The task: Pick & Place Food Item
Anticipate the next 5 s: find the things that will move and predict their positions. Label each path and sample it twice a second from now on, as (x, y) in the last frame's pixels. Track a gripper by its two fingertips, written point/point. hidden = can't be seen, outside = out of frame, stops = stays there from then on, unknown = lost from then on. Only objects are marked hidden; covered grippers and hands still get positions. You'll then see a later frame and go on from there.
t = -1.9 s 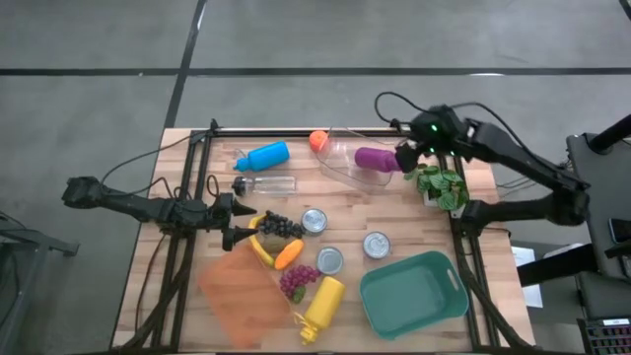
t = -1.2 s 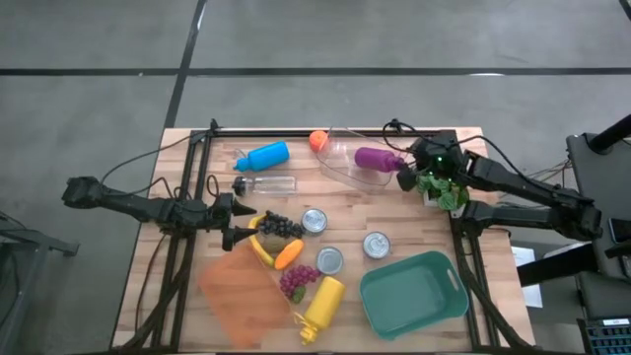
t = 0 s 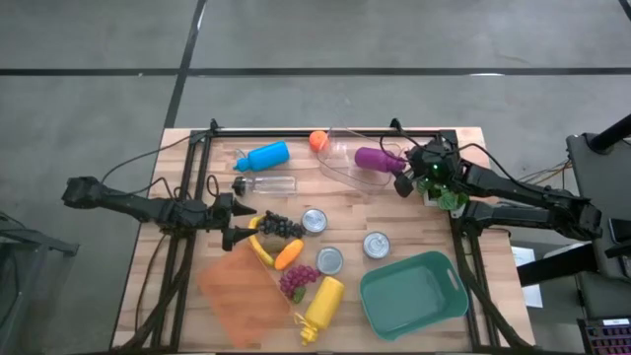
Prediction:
robot's right gripper: (388, 169)/(402, 153) (388, 171)/(401, 155) (388, 168)/(398, 157) (389, 168)/(398, 158) (389, 168)/(398, 158) (389, 168)/(398, 158) (390, 168)/(398, 158) (390, 167)/(398, 158) (391, 164)/(399, 155) (396, 159)/(405, 149) (391, 151)/(399, 140)

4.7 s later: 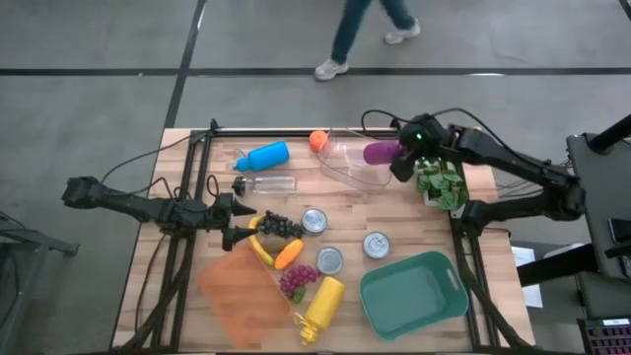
robot's right gripper: (393, 155)/(400, 145) (388, 150)/(395, 140) (385, 150)/(391, 140) (385, 148)/(392, 138) (384, 147)/(391, 137) (381, 149)/(391, 136) (382, 148)/(392, 135) (380, 148)/(390, 134) (380, 148)/(391, 134) (378, 139)/(392, 124) (378, 134)/(390, 114)

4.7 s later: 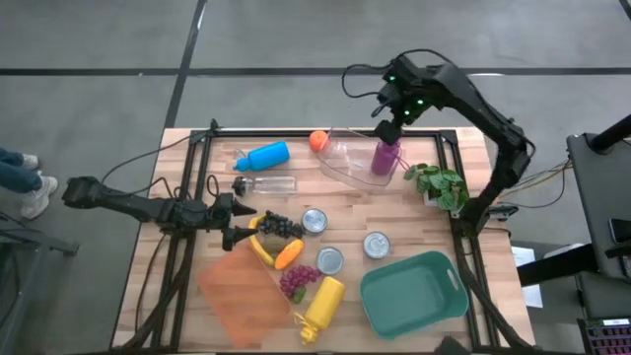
robot's right gripper: (380, 135)/(393, 118) (379, 139)/(390, 117) (406, 163)/(414, 139) (412, 178)/(416, 152) (397, 211)/(389, 181) (366, 257)/(355, 226) (363, 294)/(343, 268) (363, 328)/(337, 310) (345, 334)/(320, 317) (330, 334)/(307, 316) (331, 333)/(309, 316)

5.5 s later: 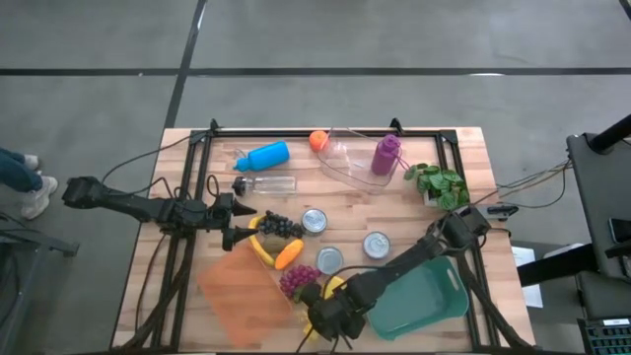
yellow bottle: (322, 308) (316, 305) (310, 303) (304, 301) (326, 254) (354, 215) (369, 200) (375, 198) (362, 199) (349, 200) (339, 201)
robot's right gripper: (331, 326)/(310, 310) (332, 323)/(313, 309) (330, 322)/(314, 310) (310, 315)/(296, 296) (323, 268)/(318, 243) (346, 220)/(353, 198) (360, 206)/(367, 189) (367, 207)/(374, 191) (359, 205)/(367, 188) (335, 206)/(342, 188) (327, 210)/(333, 194)

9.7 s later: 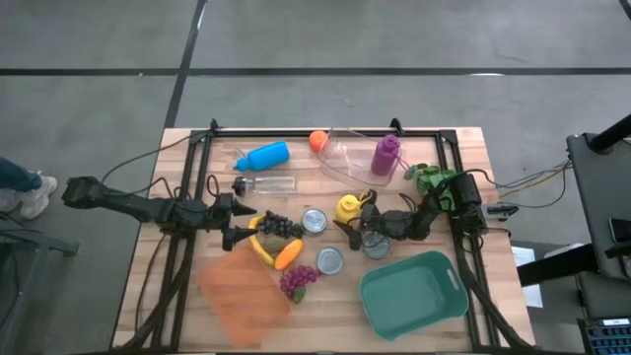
robot's right gripper: (332, 220)/(340, 202) (332, 221)/(340, 202) (332, 221)/(340, 201) (332, 222)/(341, 200) (336, 225)/(344, 203) (347, 221)/(357, 199) (348, 225)/(356, 203) (354, 229)/(362, 209) (359, 237)/(366, 215) (362, 230)/(371, 208) (362, 224)/(373, 200)

